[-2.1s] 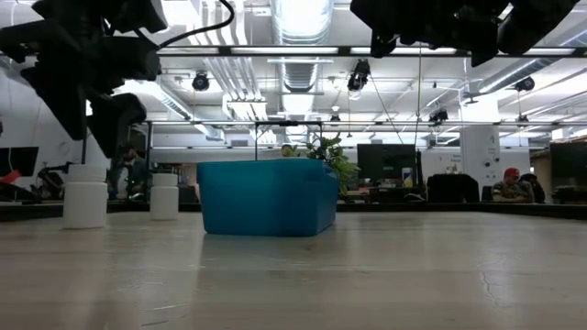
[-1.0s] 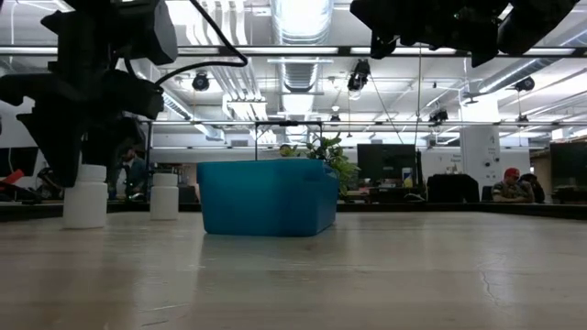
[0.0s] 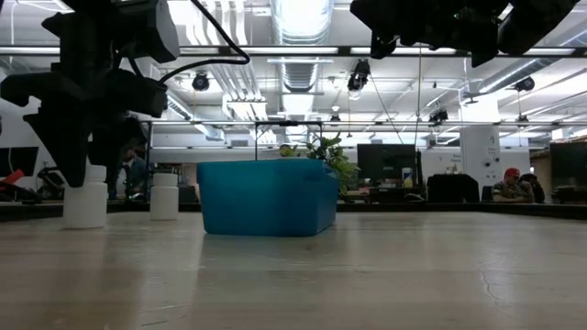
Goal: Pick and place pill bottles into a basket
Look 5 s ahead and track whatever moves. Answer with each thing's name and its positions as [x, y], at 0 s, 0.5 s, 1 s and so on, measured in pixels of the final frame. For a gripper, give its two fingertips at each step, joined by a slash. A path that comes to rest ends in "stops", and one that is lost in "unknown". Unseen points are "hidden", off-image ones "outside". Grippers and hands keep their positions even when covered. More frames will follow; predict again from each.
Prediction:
white pill bottle: [85, 196] [78, 196] [87, 180] [127, 153] [178, 128] [217, 120] [251, 119] [258, 145] [260, 182] hidden hidden
robot's left gripper: [112, 188]/[83, 184] [104, 187]/[86, 184] [109, 173]/[94, 169] [145, 142]/[132, 135] [199, 111]/[188, 104] [235, 108]/[226, 102] [266, 109]/[257, 105] [274, 130]/[267, 129] [272, 166]/[265, 167] [275, 164]/[268, 166] [275, 169]/[268, 171]

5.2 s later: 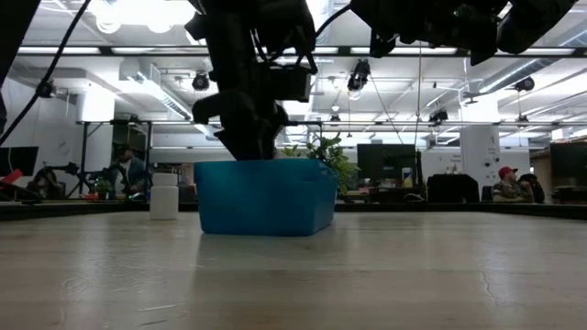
robot's left gripper: [272, 180]/[265, 183] [274, 183]/[266, 187] [276, 181]/[268, 184] [278, 177]/[269, 177] [276, 177]/[269, 177] [276, 177]/[265, 178] [279, 167]/[264, 166] [299, 15]/outside outside [221, 54]/[220, 54] [189, 105]/[188, 105]

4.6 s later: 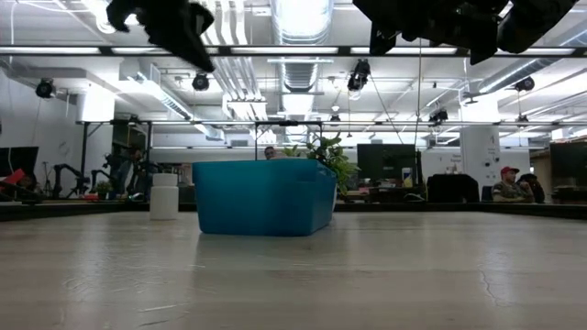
white pill bottle: [164, 196] [164, 196] [164, 196] [164, 196] [164, 196] [164, 196] [164, 196] [164, 187] [163, 176] [162, 165] [183, 118]
robot's left gripper: [213, 66]/[213, 66] [185, 113]/[185, 113] [179, 133]/[177, 133] [178, 144]/[170, 144] [172, 168]/[161, 170] [178, 171]/[169, 174] [177, 187]/[167, 191] [178, 188]/[169, 191] [171, 188]/[165, 190] [174, 165]/[168, 165] [200, 112]/[192, 108]

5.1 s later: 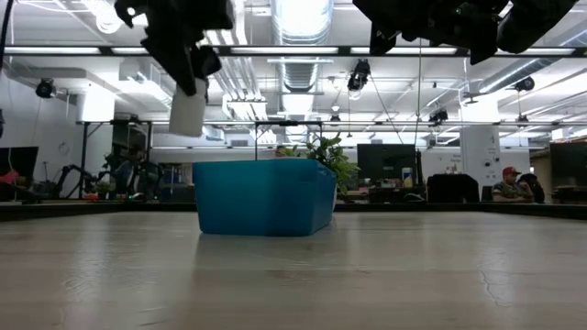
white pill bottle: [188, 107] [207, 101] [229, 108] [230, 133] [233, 157] [233, 179] [234, 196] stops
robot's left gripper: [205, 101]/[196, 95] [227, 81]/[214, 73] [246, 100]/[233, 94] [250, 116]/[238, 111] [253, 143]/[241, 141] [253, 177]/[235, 177] [256, 166]/[238, 164] [255, 98]/[237, 88] [226, 66]/[205, 55] [213, 29]/[197, 16] [191, 31]/[178, 20]

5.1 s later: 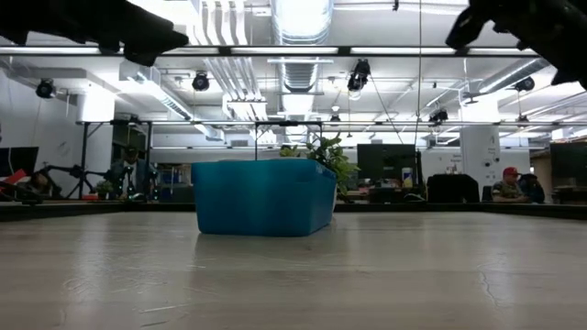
robot's left gripper: [186, 34]/[173, 22] [162, 33]/[146, 21] [130, 21]/[112, 8] [132, 31]/[113, 18] [130, 28]/[111, 14] [124, 21]/[98, 4] [121, 19]/[95, 0] [130, 17]/outside outside outside outside
robot's right gripper: outside outside outside [479, 22]/[479, 22] [474, 57]/[474, 57] [470, 75]/[470, 75] stops

